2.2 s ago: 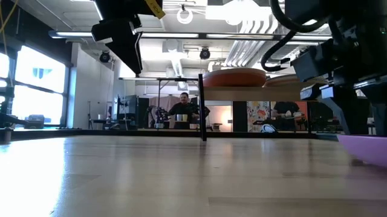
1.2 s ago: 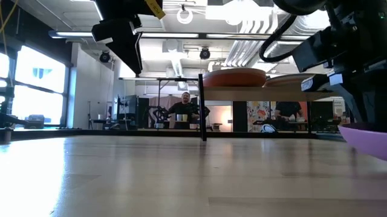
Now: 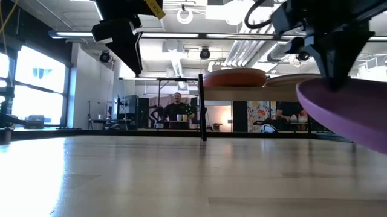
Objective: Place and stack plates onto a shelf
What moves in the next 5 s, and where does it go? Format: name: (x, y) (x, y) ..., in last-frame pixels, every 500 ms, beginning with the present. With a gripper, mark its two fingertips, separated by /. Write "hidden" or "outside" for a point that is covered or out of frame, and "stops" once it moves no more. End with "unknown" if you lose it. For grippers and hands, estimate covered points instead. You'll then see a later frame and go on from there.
purple plate: (369, 117) (307, 86) (241, 44) (227, 23) (230, 37) (232, 57) (233, 66) (233, 68) stops
robot's left gripper: (141, 70)/(140, 73) (141, 70)/(140, 73) (141, 70)/(140, 73) (142, 73)/(142, 76) (143, 73)/(142, 76) (143, 73)/(142, 76) (143, 73)/(142, 76) (142, 73)/(142, 76) (142, 73)/(141, 76) (142, 73)/(141, 77) (136, 80)/(134, 83)
robot's right gripper: (335, 92)/(335, 92) (290, 68)/(290, 68) (254, 41)/(254, 41) (250, 30)/(250, 30) (252, 33)/(252, 33) (256, 57)/(256, 57) (255, 63)/(255, 63) (256, 65)/(256, 65) (255, 66)/(256, 66) (252, 71)/(256, 73) (250, 62)/(254, 64)

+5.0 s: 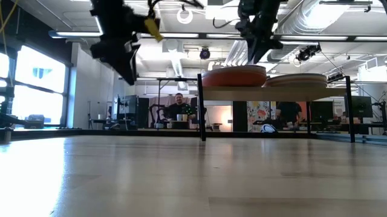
robot's left gripper: (136, 80)/(134, 83) (106, 95)/(105, 99) (101, 100)/(101, 101) (111, 93)/(111, 91) (111, 97)/(109, 94) (103, 111)/(101, 109) (106, 107)/(103, 106) (107, 107)/(104, 108) (107, 107)/(105, 108) (107, 107)/(105, 107) (110, 92)/(108, 91)
robot's right gripper: (250, 62)/(254, 64) (249, 34)/(251, 36) (250, 20)/(251, 24) (270, 46)/(271, 50) (288, 42)/(288, 47) (295, 54)/(293, 60) (292, 67)/(290, 72) (296, 84)/(293, 89) (297, 87)/(294, 91) (299, 92)/(296, 96) (299, 92)/(296, 96)

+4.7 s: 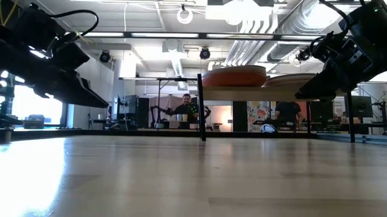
robot's left gripper: (107, 105)/(105, 106) (111, 81)/(110, 80) (110, 63)/(109, 60) (107, 47)/(105, 43) (105, 41)/(103, 37) (103, 38)/(101, 33) stops
robot's right gripper: (299, 92)/(296, 96) (299, 91)/(296, 96) (300, 67)/(296, 72) (303, 51)/(299, 57) (306, 40)/(302, 47) stops

